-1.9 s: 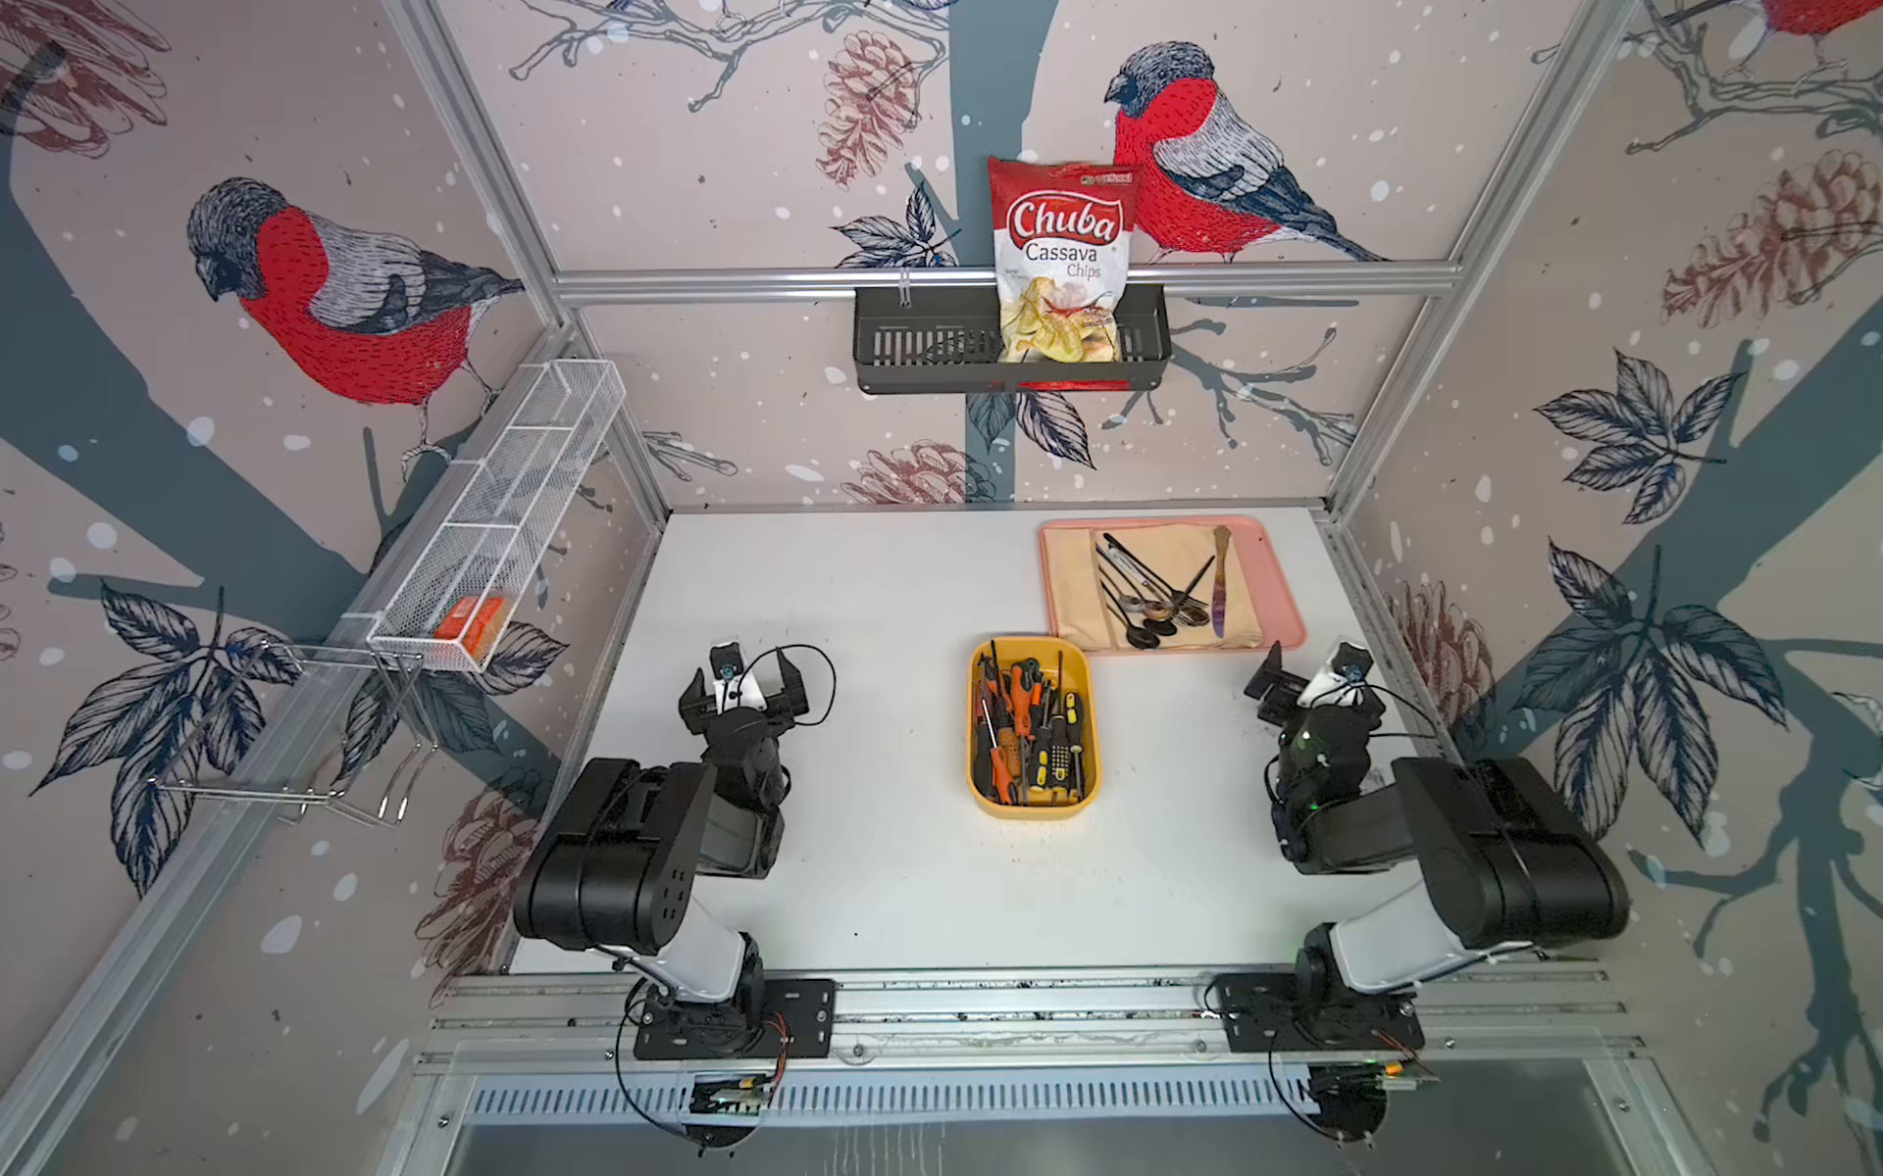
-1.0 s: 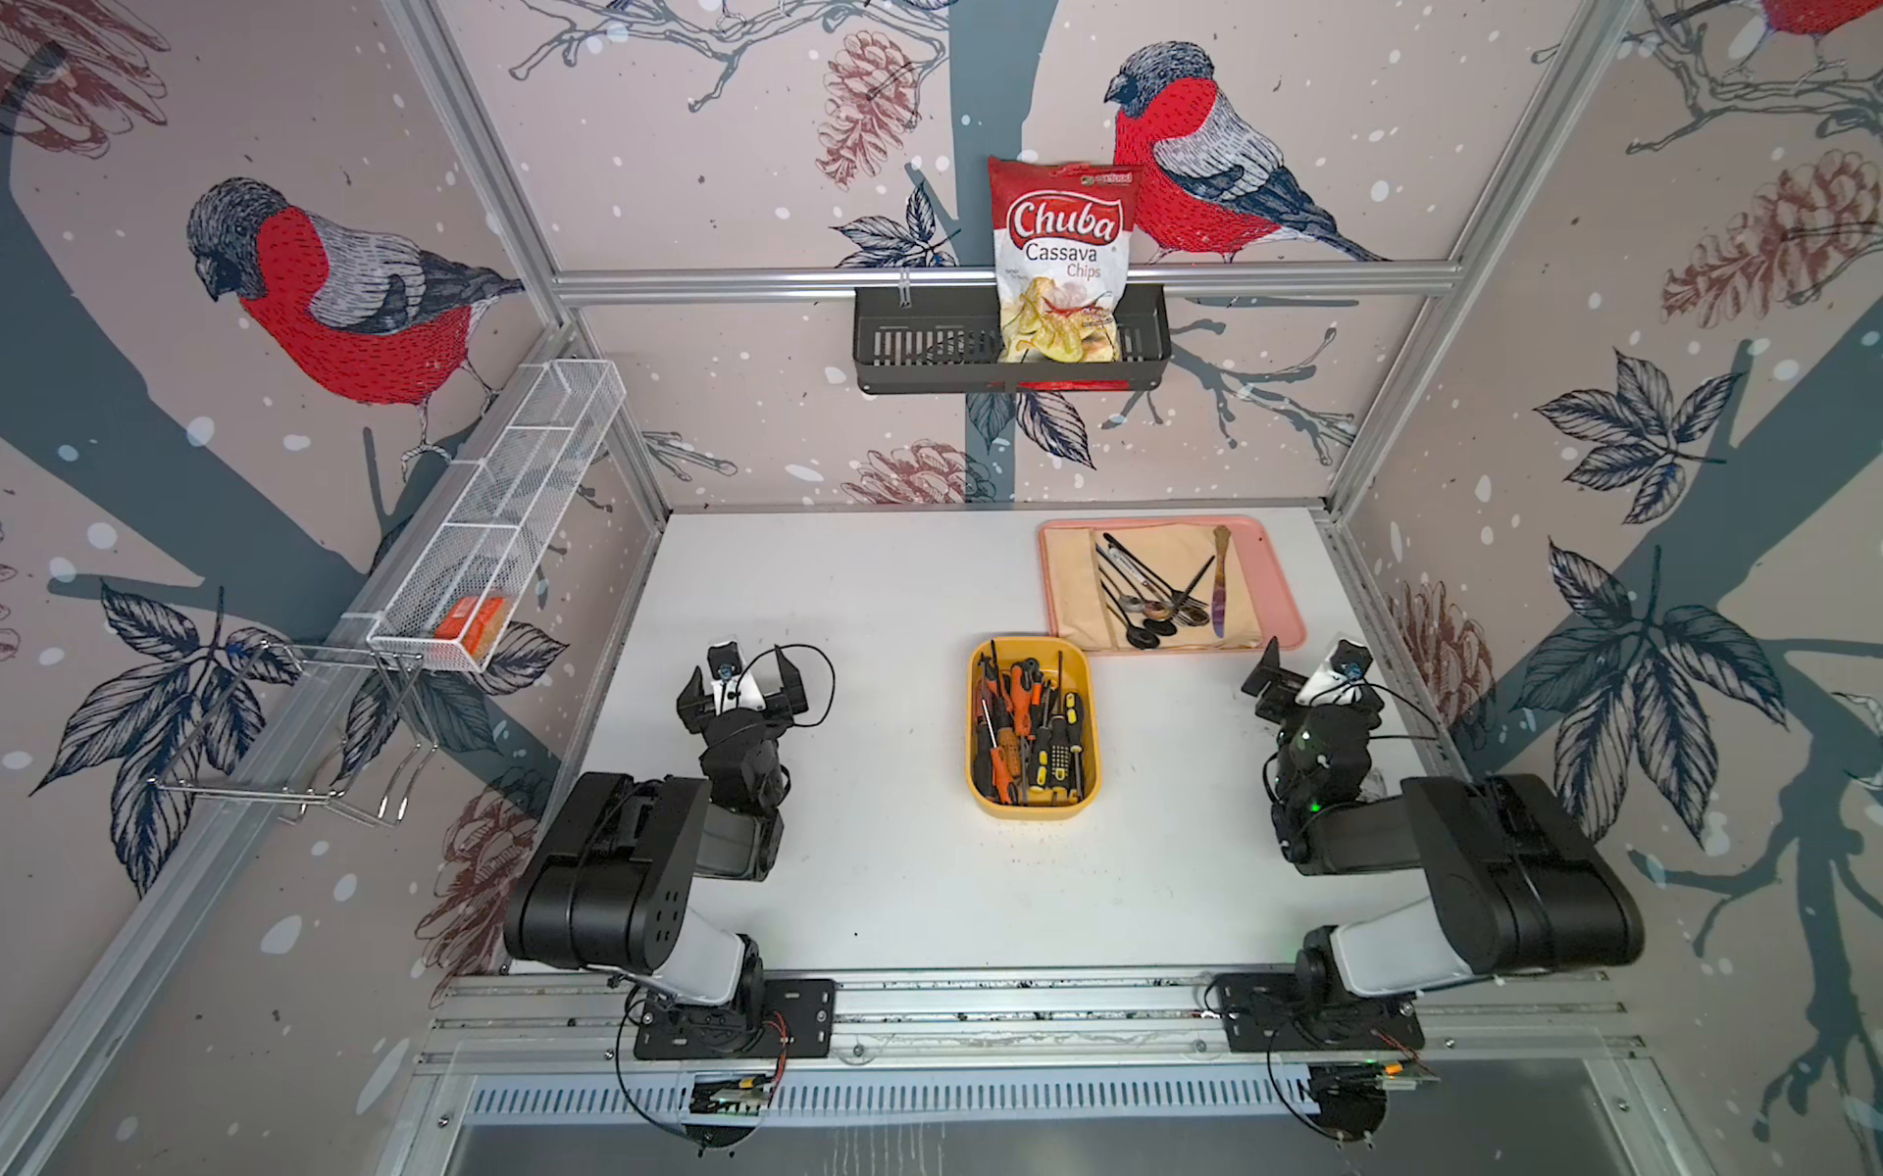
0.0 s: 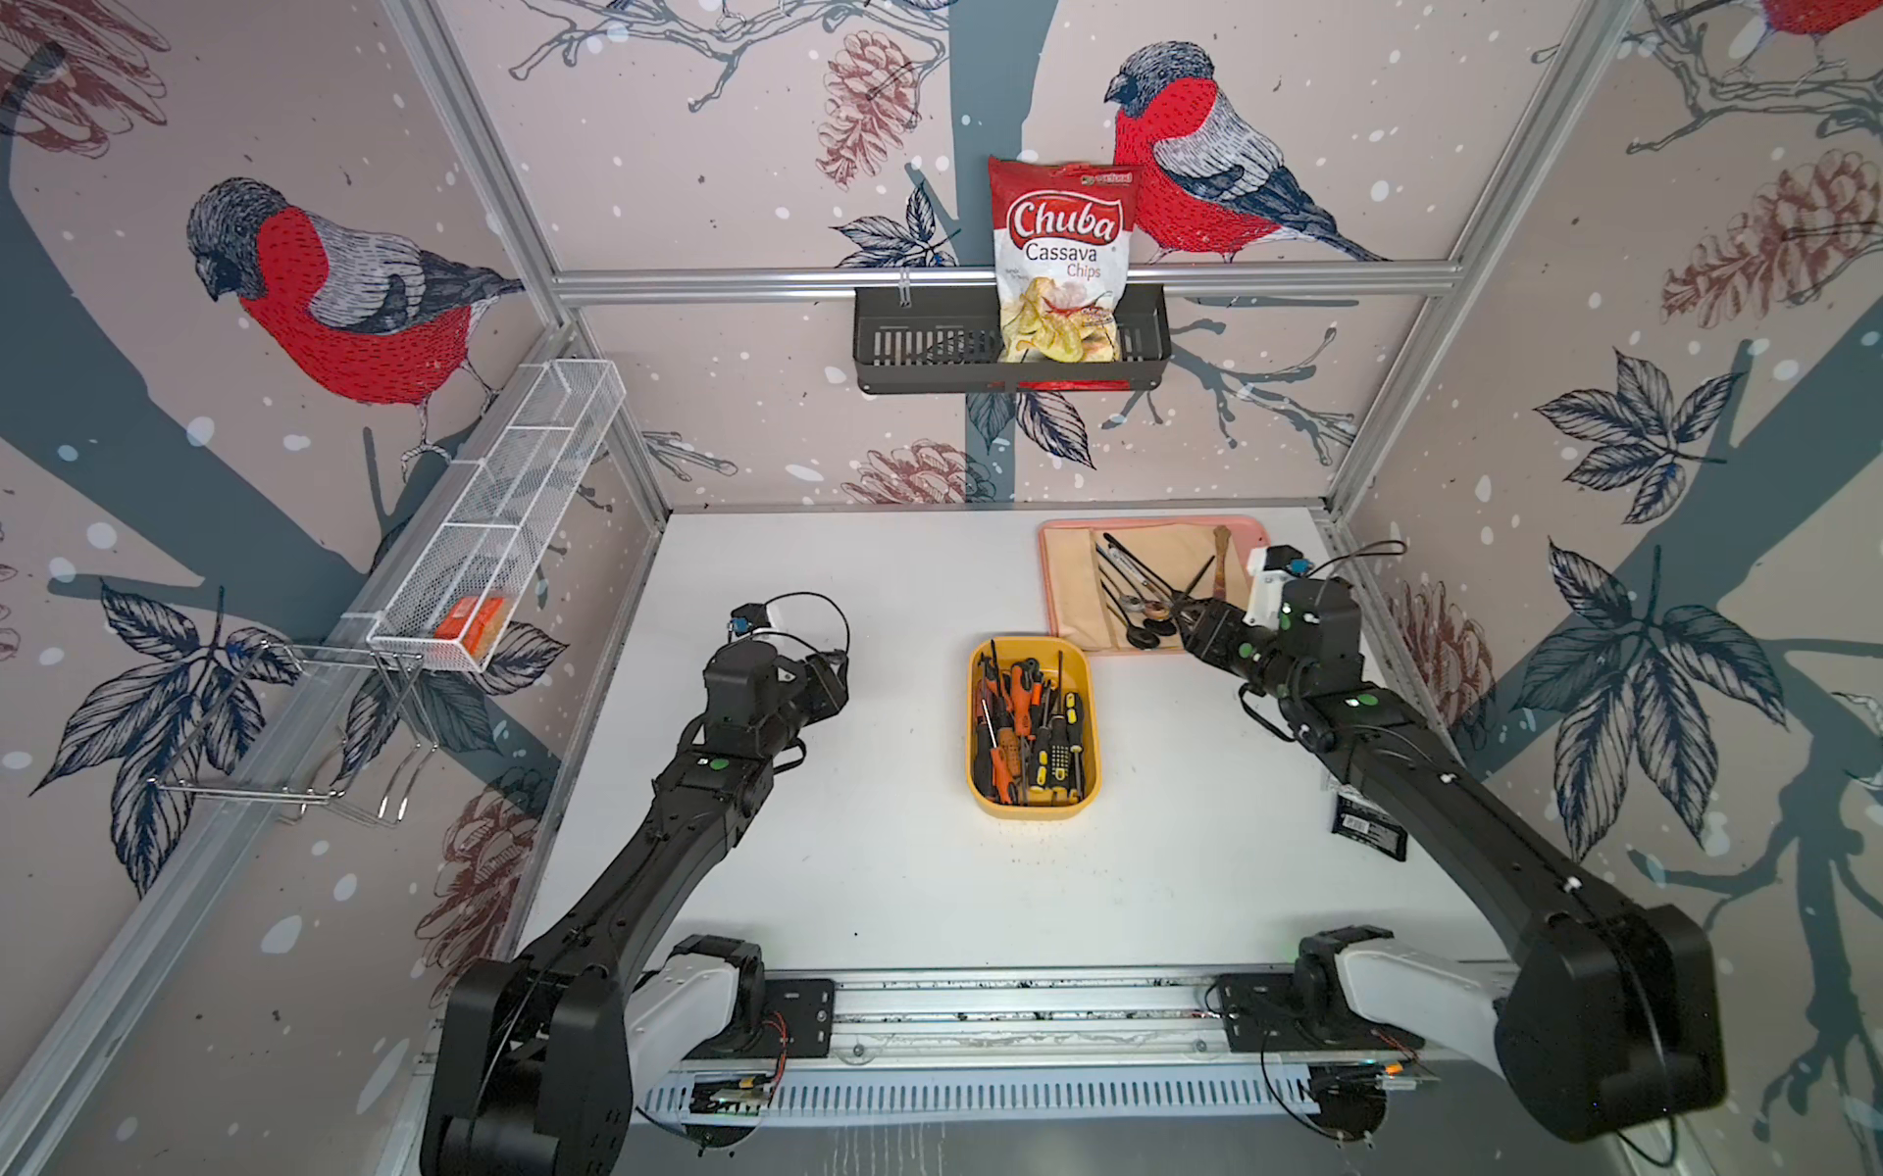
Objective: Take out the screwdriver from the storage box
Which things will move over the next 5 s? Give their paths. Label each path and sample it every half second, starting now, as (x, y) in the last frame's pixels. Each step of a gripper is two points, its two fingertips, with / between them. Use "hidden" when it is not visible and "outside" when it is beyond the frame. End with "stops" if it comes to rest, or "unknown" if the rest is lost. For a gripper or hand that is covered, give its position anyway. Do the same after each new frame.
short orange and black screwdriver: (994, 750) (994, 750) (994, 750) (994, 750) (994, 750) (1080, 723) (1100, 735) (1121, 746) stops
robot's left gripper: (816, 668)/(845, 656) (863, 737)/(890, 725) (874, 752)/(900, 740) (875, 761)/(901, 748) (875, 761)/(901, 748) (904, 738)/(930, 728) (925, 739)/(953, 732) (925, 736)/(952, 728) (931, 720)/(959, 713) (985, 698)/(1014, 693) (1028, 696)/(1058, 693)
robot's right gripper: (1175, 607)/(1201, 618) (1063, 715)/(1086, 718) (995, 750)/(1017, 749) (985, 759)/(1003, 756) (991, 753)/(1000, 751) (1071, 706)/(1081, 707) (1134, 741)/(1144, 743) (1118, 745)/(1135, 747) (1119, 720)/(1141, 724) (1120, 706)/(1141, 710) (1117, 729)/(1136, 731)

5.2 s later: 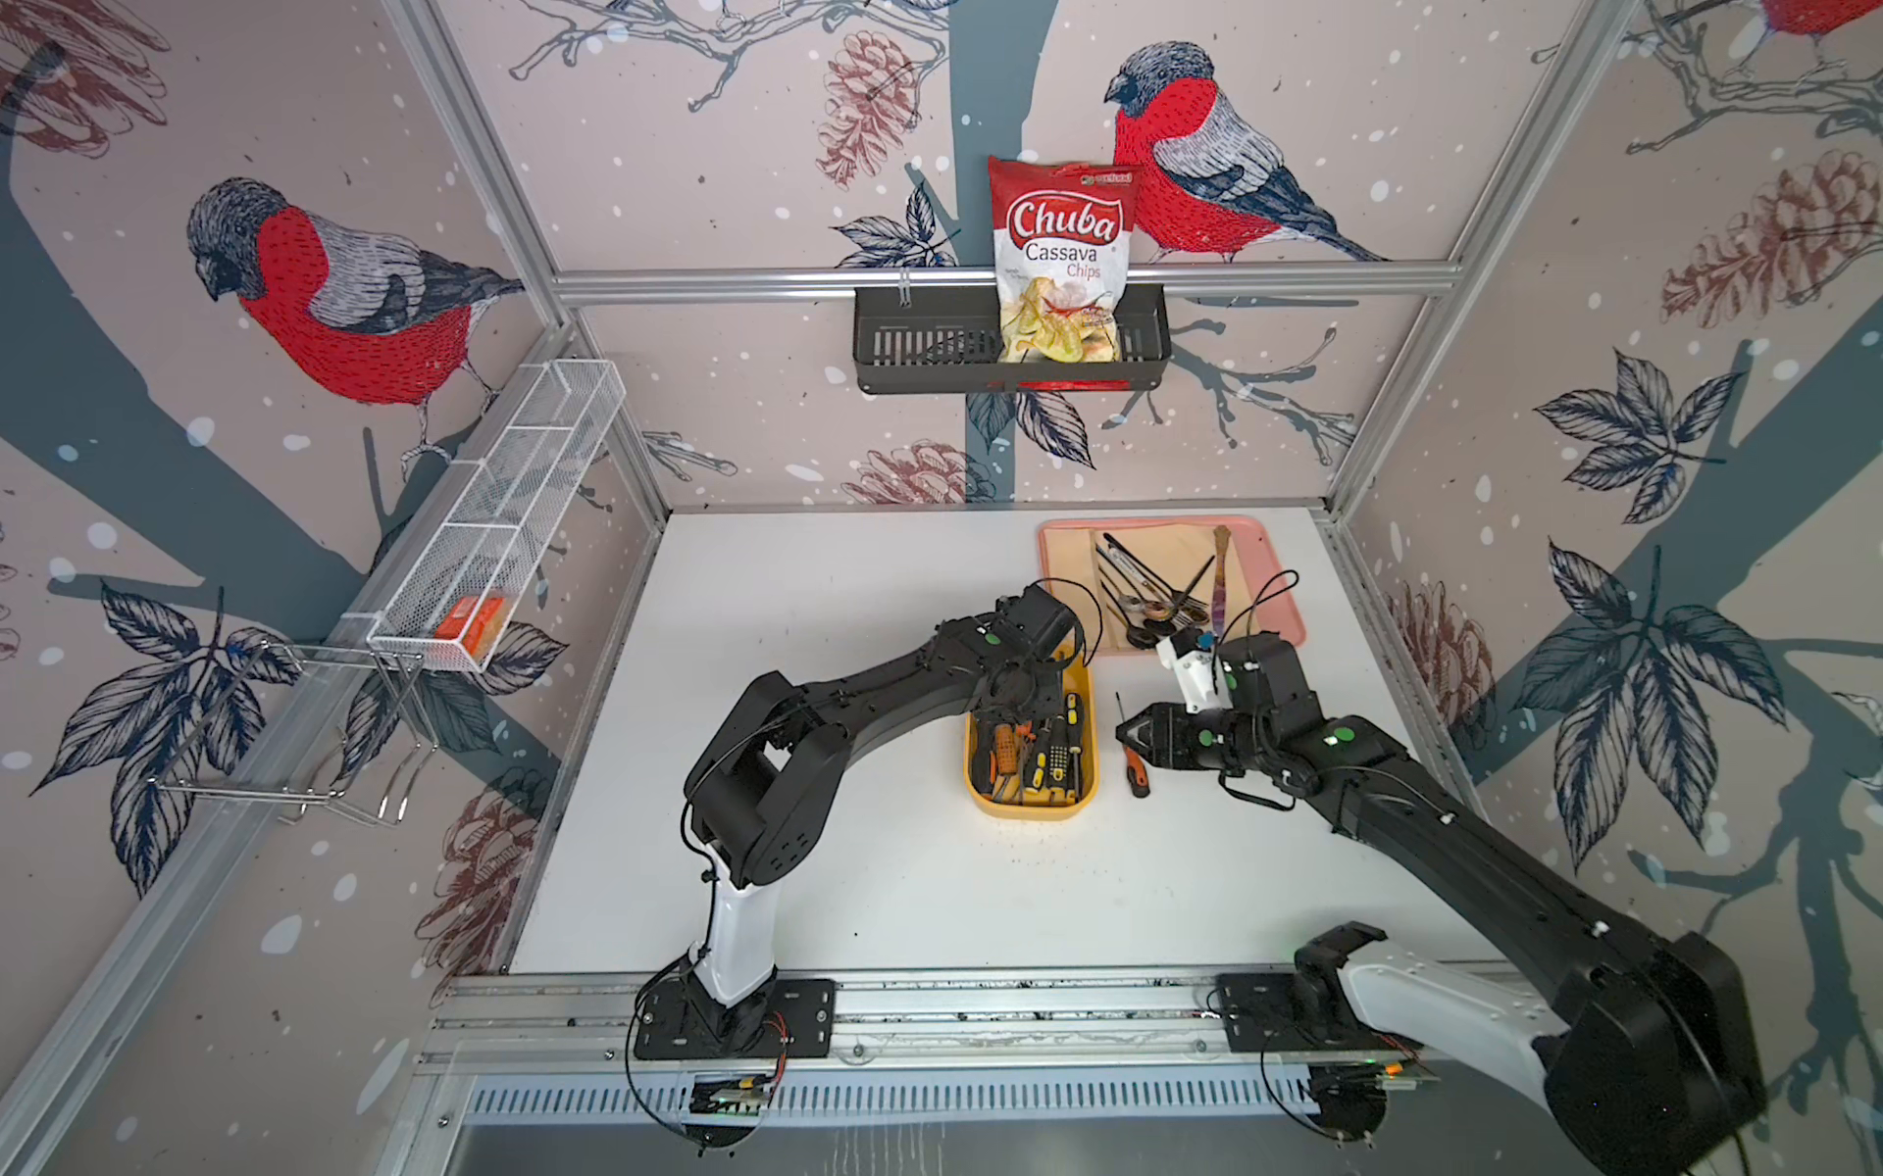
long orange screwdriver: (1021, 717) (1023, 719) (1027, 723) (986, 720) (914, 731) stops
robot's left gripper: (1017, 704)/(1048, 700) (1018, 715)/(1039, 713) (1024, 704)/(1035, 703) (976, 692)/(988, 692) (910, 712)/(922, 710) (895, 729)/(906, 727) (896, 735)/(908, 733) (893, 730)/(915, 726) (898, 710)/(922, 705) (909, 723)/(934, 718) (911, 735)/(935, 730)
robot's right gripper: (1118, 733)/(1137, 734) (1121, 734)/(1141, 735) (1122, 734)/(1141, 736) (1098, 726)/(1116, 728) (1050, 728)/(1068, 729) (1038, 734)/(1057, 736) (1038, 730)/(1058, 732) (1037, 727)/(1058, 730) (1027, 725)/(1051, 728) (1010, 732)/(1035, 733) (1001, 737)/(1029, 738)

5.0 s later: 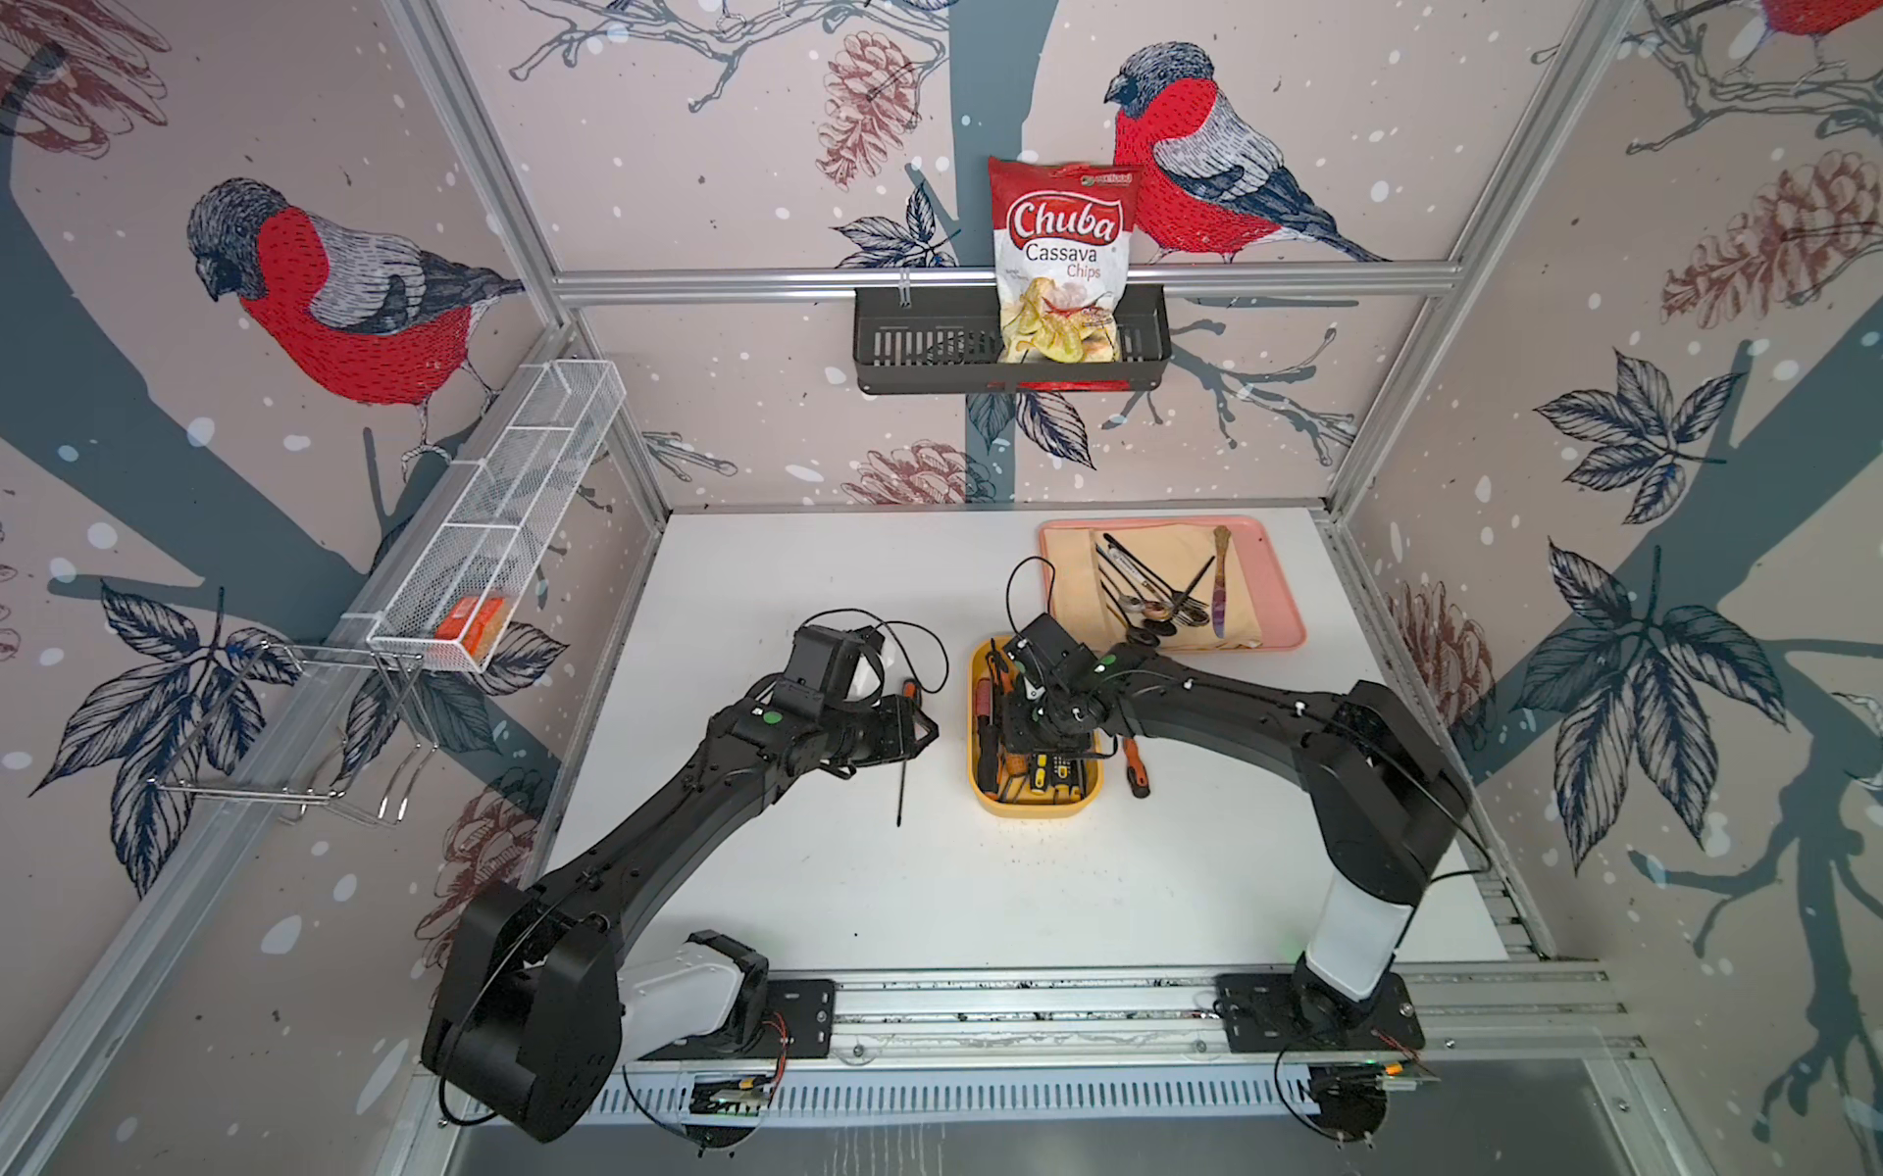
amber-handled screwdriver: (1009, 735) (1009, 735) (1012, 731) (1045, 718) (1126, 720) (1164, 745) stops
robot's left gripper: (911, 736)/(935, 731) (910, 745)/(934, 740) (909, 749)/(933, 743) (930, 738)/(953, 733) (974, 734)/(998, 731) (982, 735)/(1005, 732) (981, 739)/(1004, 736) (980, 739)/(1003, 735) (983, 724)/(1006, 719) (994, 704)/(1018, 697) (1000, 686)/(1025, 678)
robot's right gripper: (1001, 738)/(1029, 738) (998, 742)/(1022, 742) (1002, 743)/(1017, 742) (1027, 717)/(1043, 718) (1121, 723)/(1138, 724) (1156, 753)/(1174, 754) (1151, 763)/(1168, 764) (1147, 758)/(1170, 759) (1143, 726)/(1166, 729) (1119, 715)/(1141, 717) (1098, 713)/(1119, 713)

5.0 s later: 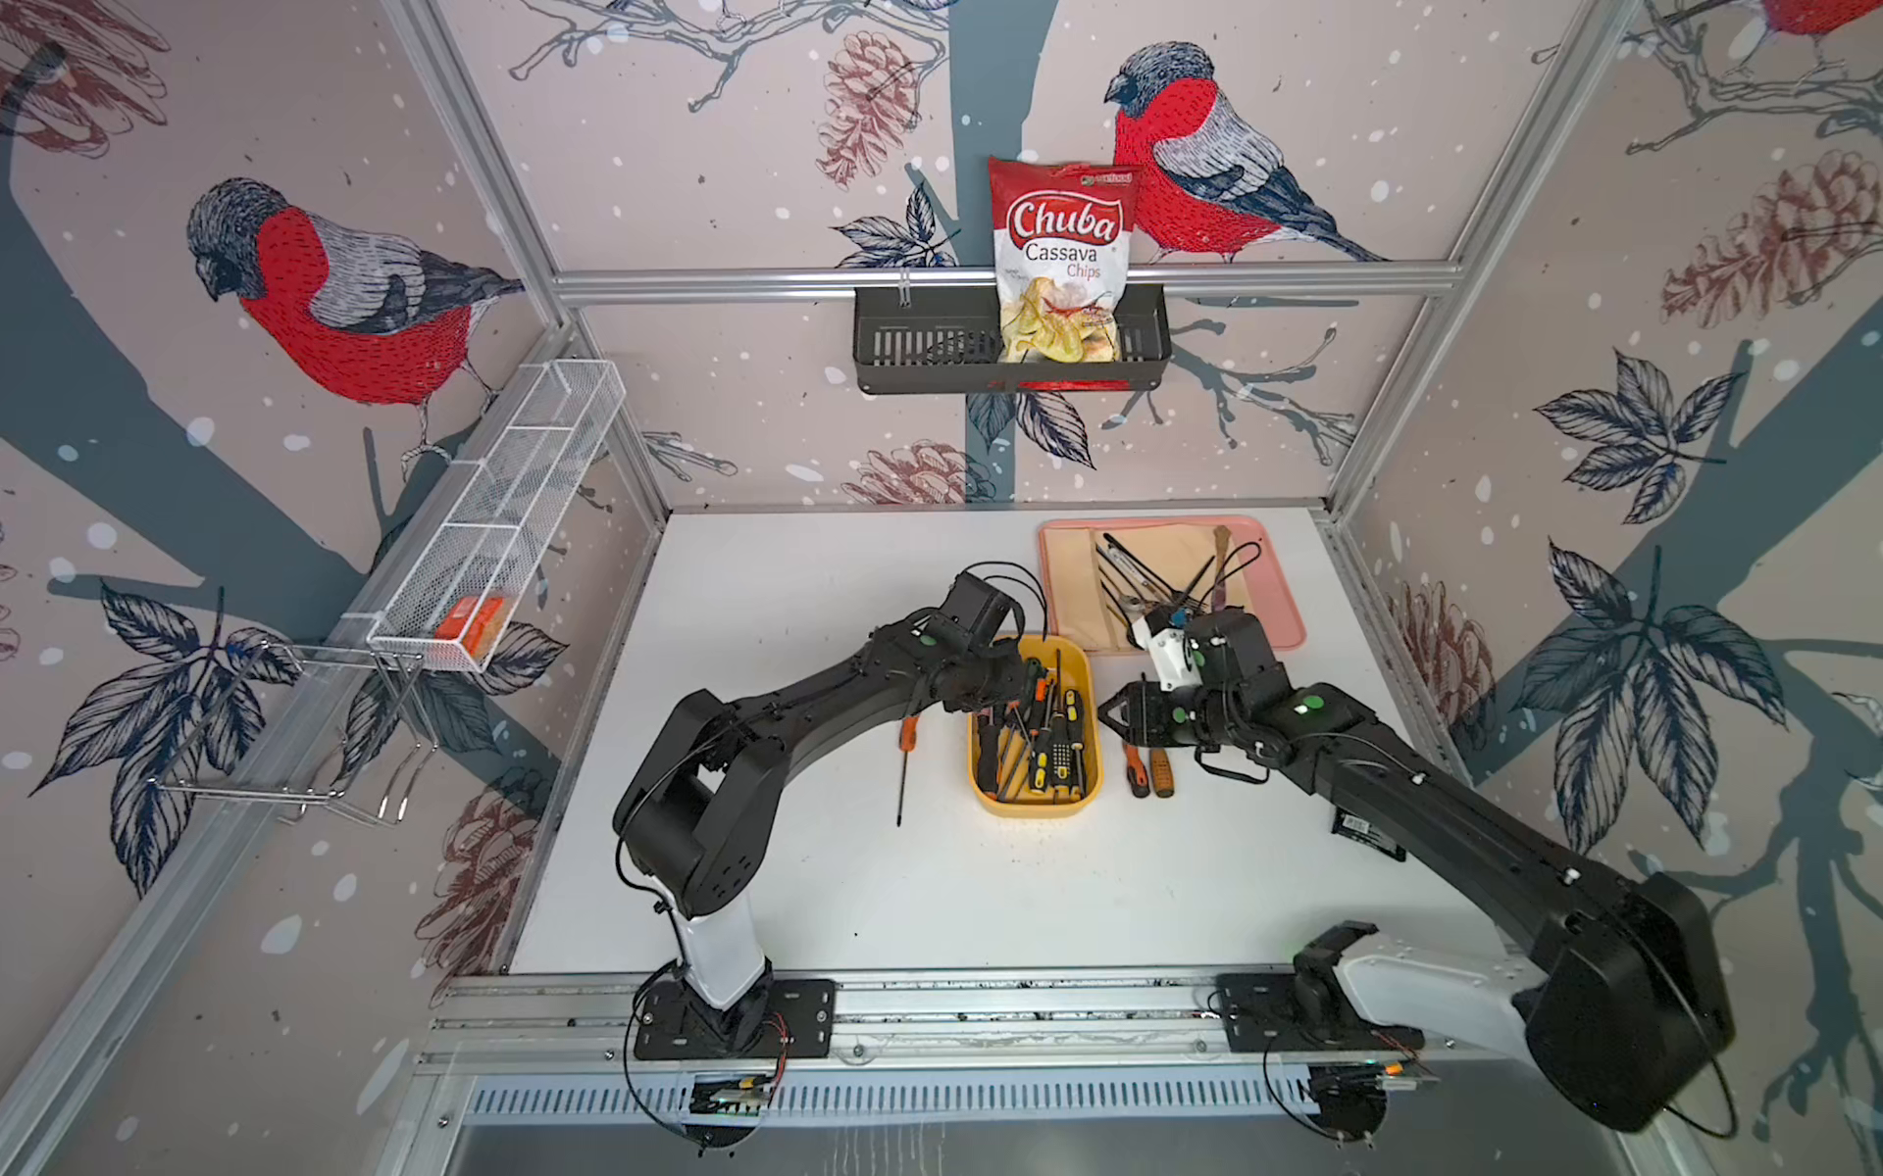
slim orange screwdriver: hidden hidden hidden (1002, 695) (1000, 691) (983, 685) (907, 707) (880, 726) stops
robot's left gripper: (999, 687)/(1024, 679) (1000, 676)/(1022, 668) (1002, 680)/(1018, 675) (1004, 680)/(1018, 676) (1007, 669)/(1021, 666) (990, 664)/(1004, 662) (907, 686)/(921, 685) (868, 714)/(882, 712) stops
robot's right gripper: (1099, 713)/(1120, 713) (1092, 714)/(1112, 713) (1097, 714)/(1117, 713) (1098, 713)/(1118, 713) (1096, 711)/(1116, 710) (1077, 714)/(1095, 713) (1031, 722)/(1050, 720) (1013, 727)/(1033, 725) (1017, 733)/(1037, 732) (1019, 730)/(1040, 730) (1025, 715)/(1048, 715)

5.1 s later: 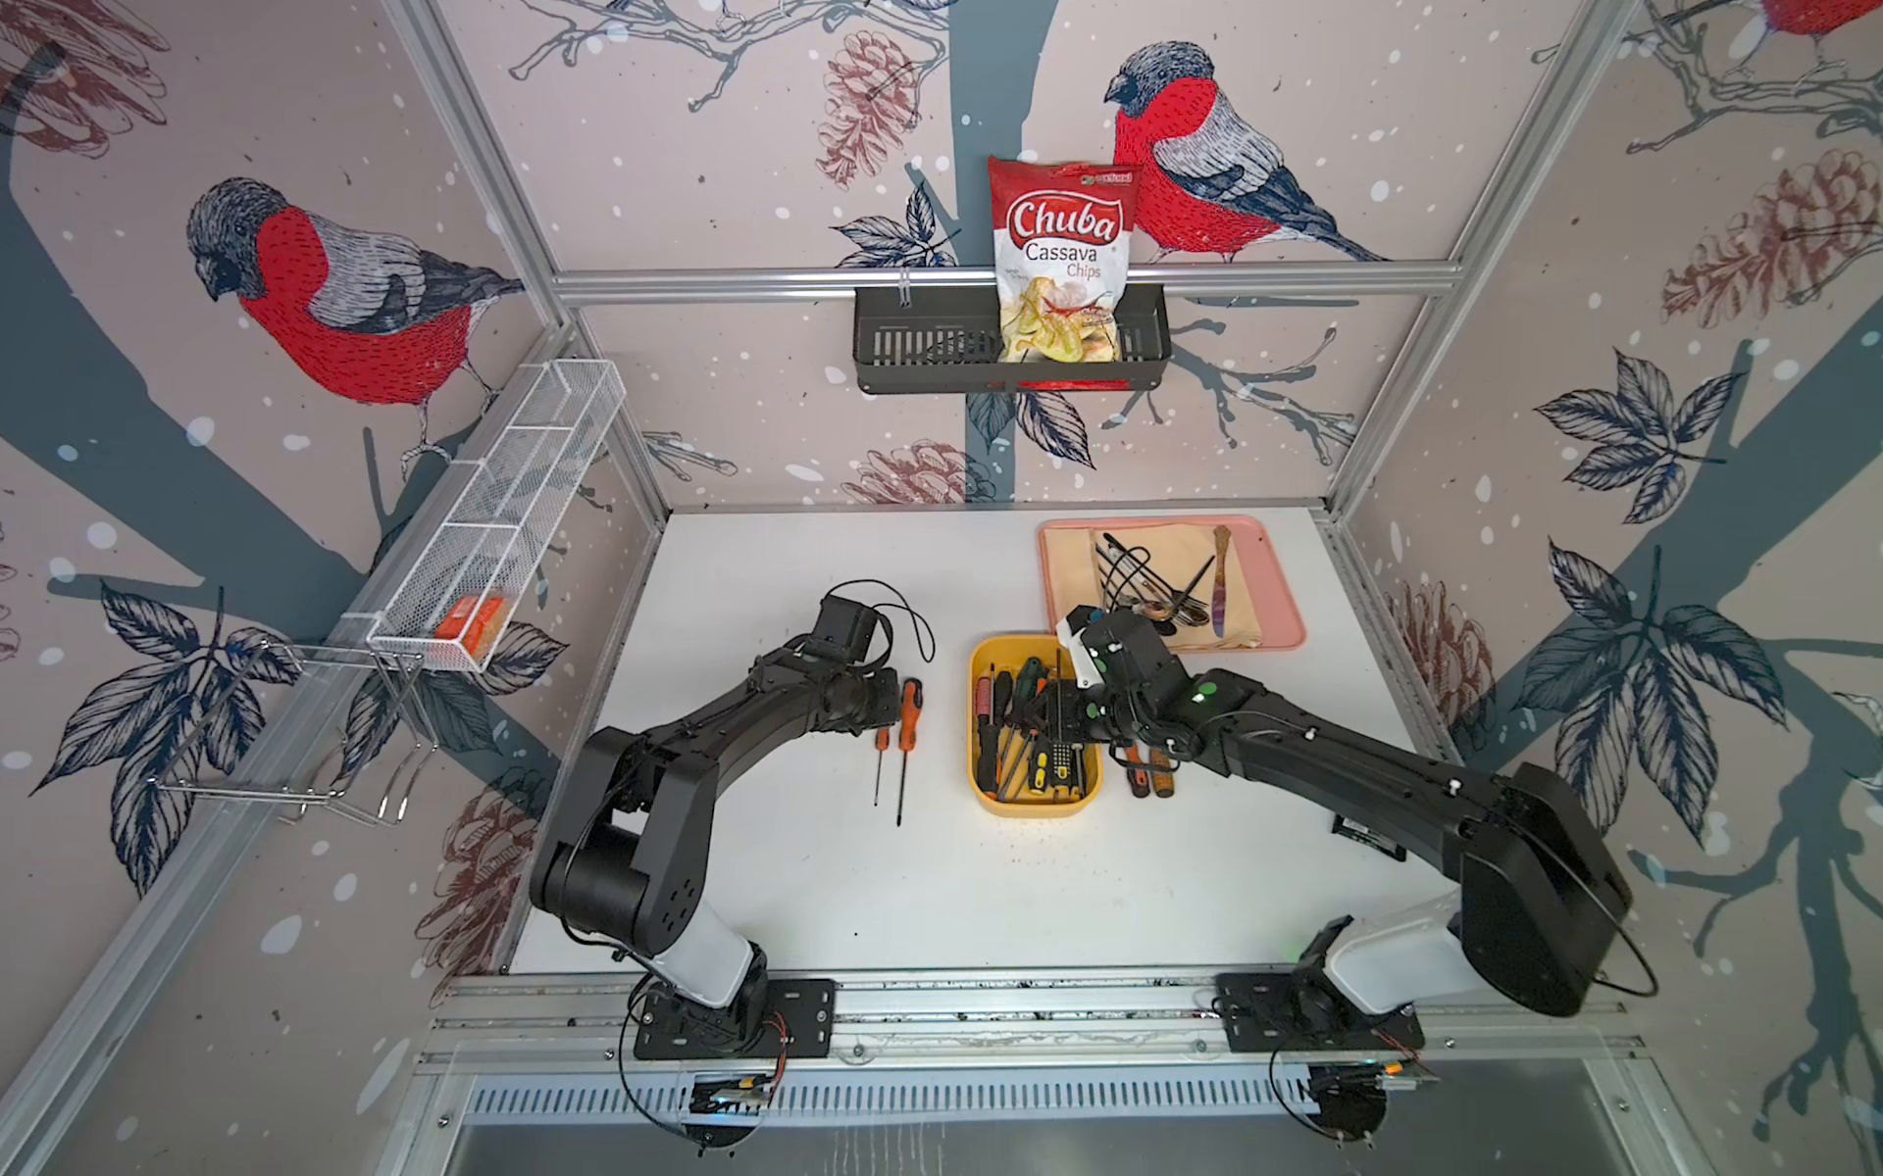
yellow and black screwdriver: (1041, 747) (1041, 747) (1041, 747) (1040, 747) (1039, 747) (1045, 740) (1053, 733) (1080, 730) (1105, 732) (1112, 742) (1112, 747)
robot's left gripper: (875, 710)/(894, 707) (888, 700)/(910, 696) (914, 711)/(935, 708) (922, 712)/(943, 711) (928, 716)/(949, 715) (932, 719)/(952, 717) (945, 722)/(965, 721) (965, 721)/(986, 721) stops
robot's right gripper: (1027, 711)/(1051, 712) (1039, 721)/(1065, 723) (1038, 747)/(1066, 749) (1041, 755)/(1069, 758) (1043, 754)/(1070, 758) (1048, 752)/(1063, 754) (1054, 728)/(1069, 730) (1117, 718)/(1133, 721) (1122, 752)/(1138, 753) (1108, 760)/(1124, 761) (1105, 765)/(1124, 766)

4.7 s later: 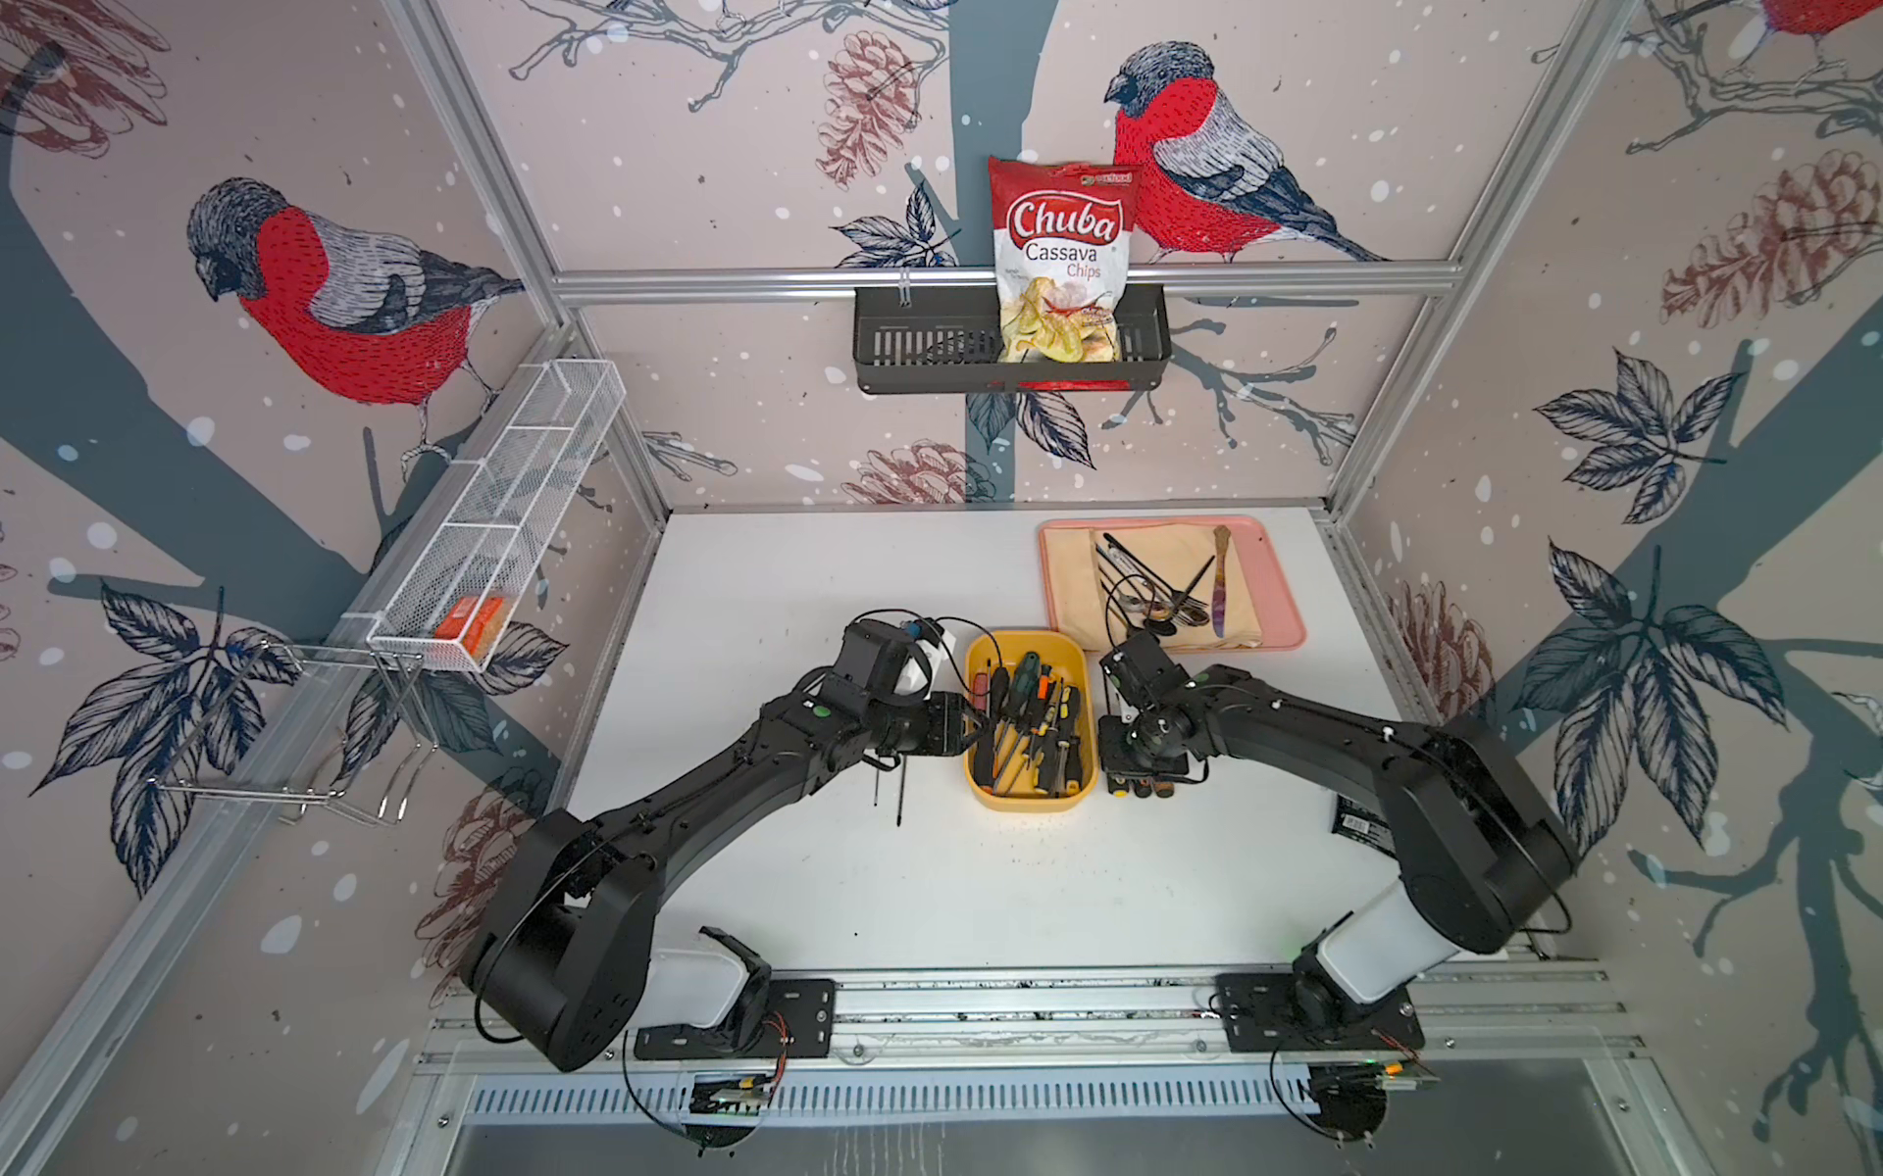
black screwdriver with orange cap: (983, 738) (983, 738) (983, 738) (983, 738) (983, 738) (992, 743) (1002, 740) (959, 728) (908, 717) (851, 731) (853, 751)
robot's left gripper: (967, 727)/(989, 726) (969, 722)/(990, 722) (978, 707)/(1000, 706) (993, 701)/(1021, 698) (984, 729)/(1018, 725) (986, 745)/(1012, 742) (995, 736)/(1008, 734) (992, 706)/(1005, 705) (915, 694)/(928, 693) (847, 721)/(860, 720) (852, 743)/(865, 743)
robot's right gripper: (1107, 764)/(1122, 764) (1103, 761)/(1126, 762) (1107, 727)/(1130, 729) (1105, 730)/(1128, 731) (1100, 735)/(1123, 735) (1105, 731)/(1126, 731) (1107, 729)/(1127, 729) (1092, 720)/(1112, 721) (1045, 720)/(1064, 719) (1017, 727)/(1037, 726) (1016, 726)/(1036, 726)

